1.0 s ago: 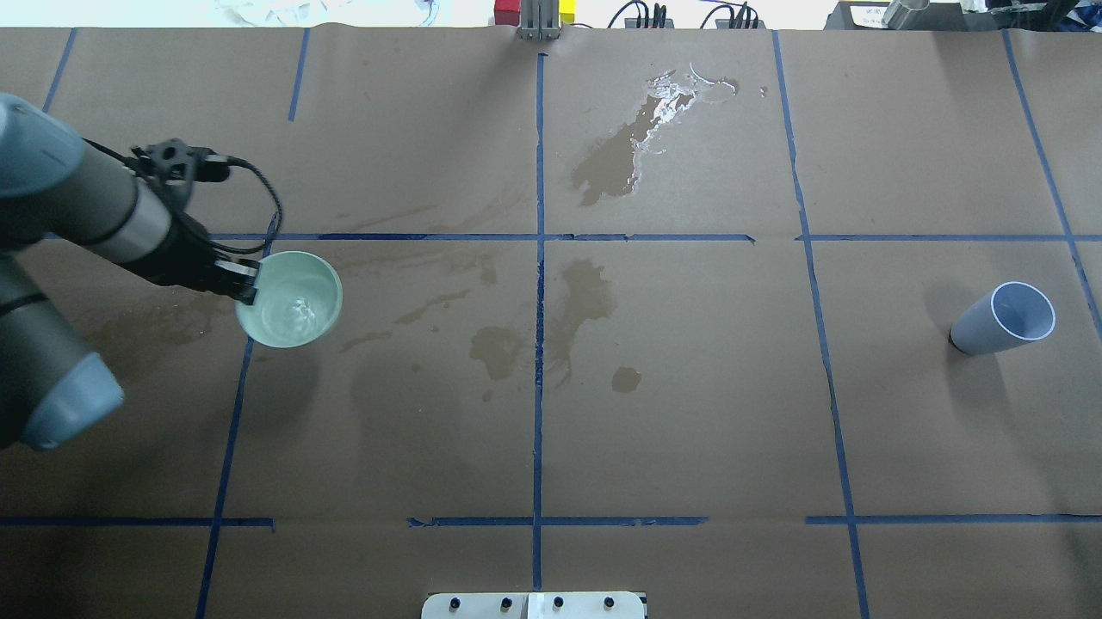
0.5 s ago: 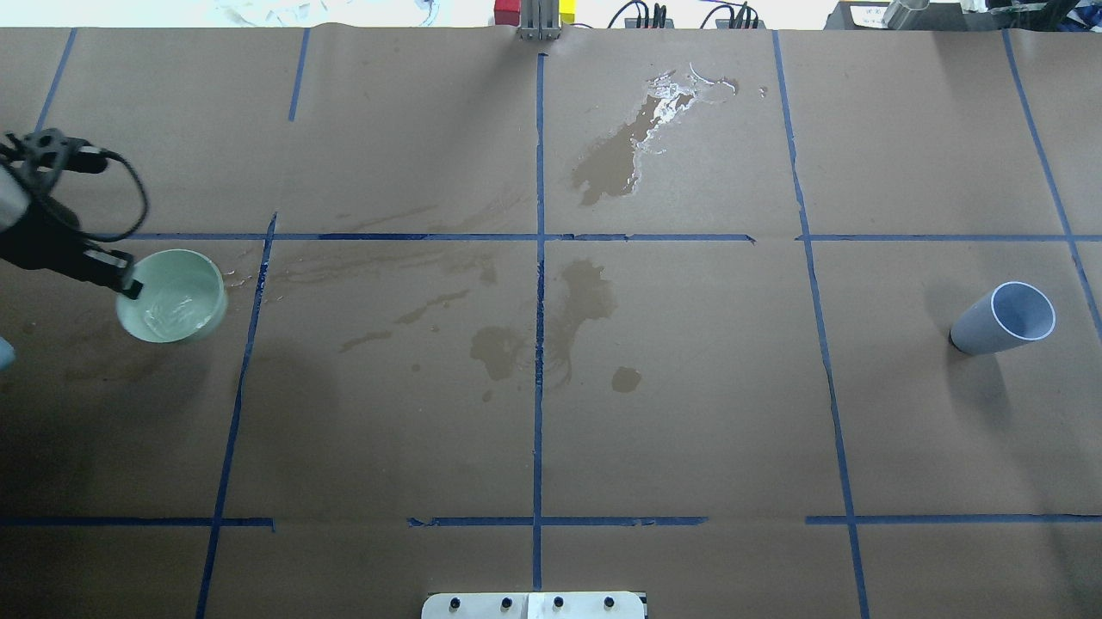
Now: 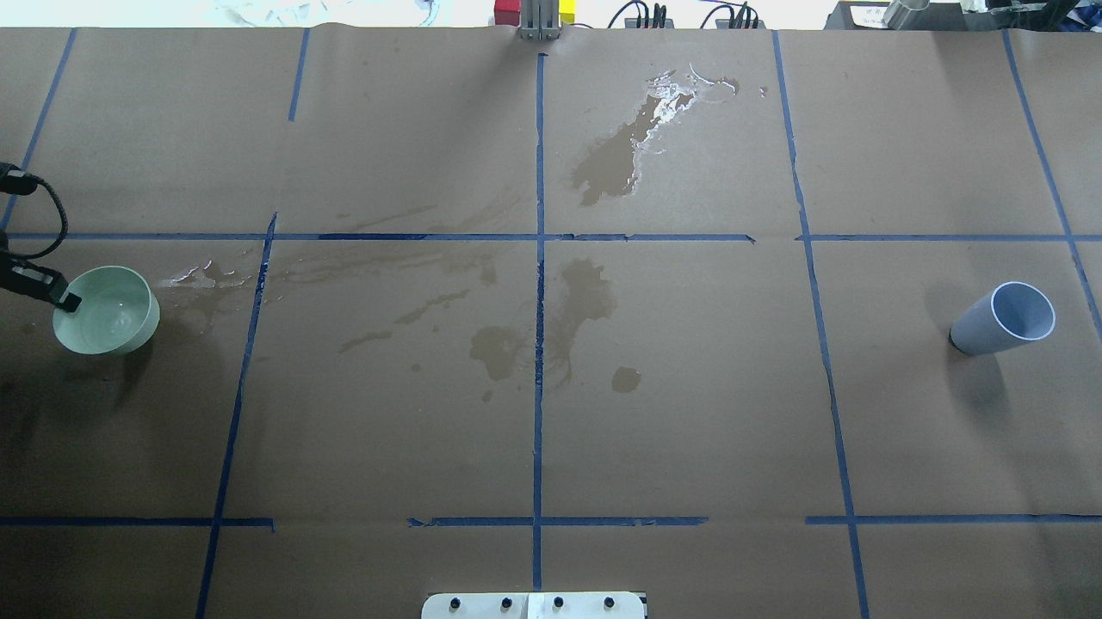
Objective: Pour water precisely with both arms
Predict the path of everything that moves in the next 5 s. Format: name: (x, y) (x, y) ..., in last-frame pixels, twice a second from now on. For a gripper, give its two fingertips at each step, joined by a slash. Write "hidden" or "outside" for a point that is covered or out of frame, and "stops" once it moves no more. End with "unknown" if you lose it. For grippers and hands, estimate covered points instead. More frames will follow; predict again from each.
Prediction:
light green bowl: (107, 311) (102, 317) (98, 324) stops
robot's left gripper: (74, 305)/(75, 306) (57, 321)/(59, 321) (12, 305)/(47, 313) outside outside outside outside outside outside outside outside

